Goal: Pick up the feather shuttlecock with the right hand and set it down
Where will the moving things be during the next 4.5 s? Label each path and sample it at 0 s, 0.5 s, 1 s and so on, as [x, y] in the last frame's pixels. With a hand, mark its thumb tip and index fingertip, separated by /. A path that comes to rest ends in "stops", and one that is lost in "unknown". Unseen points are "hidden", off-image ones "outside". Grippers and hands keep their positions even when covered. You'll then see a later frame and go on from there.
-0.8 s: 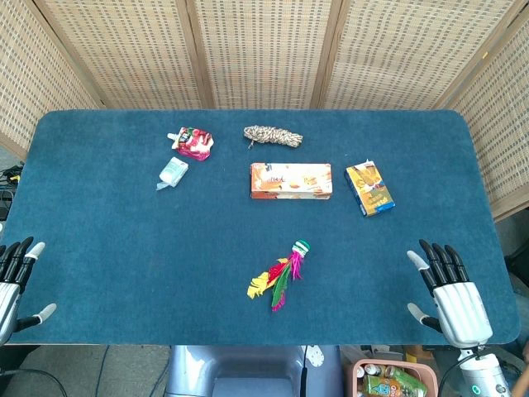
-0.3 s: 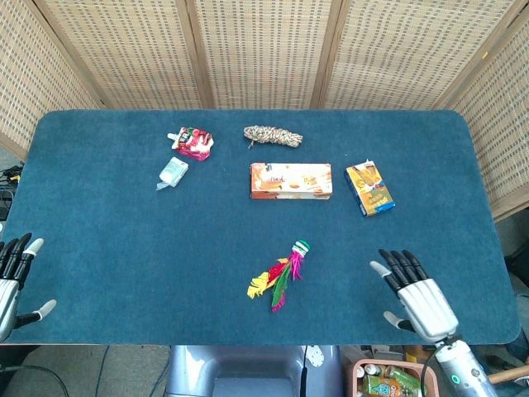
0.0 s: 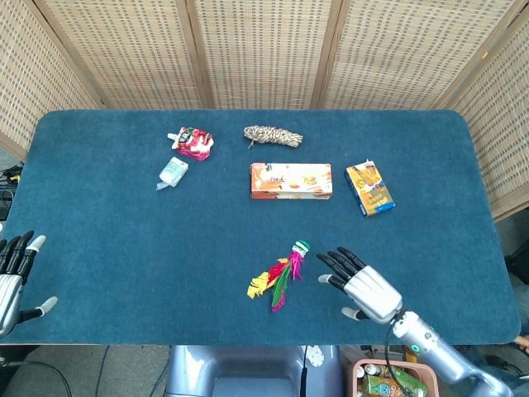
colorful feather shuttlecock: [279, 274] [279, 274] [275, 272] [279, 275] [279, 275] [279, 275] [274, 276] [266, 277] [277, 261] [298, 251]
right robot hand: [343, 310]/[320, 279] [299, 300]/[283, 287] [286, 293]/[271, 279] [298, 291]/[284, 277] [283, 300]/[269, 288] [281, 297]/[269, 285] [274, 293]/[265, 284] [267, 285]/[261, 278] [283, 259]/[281, 253] [307, 247]/[300, 220]

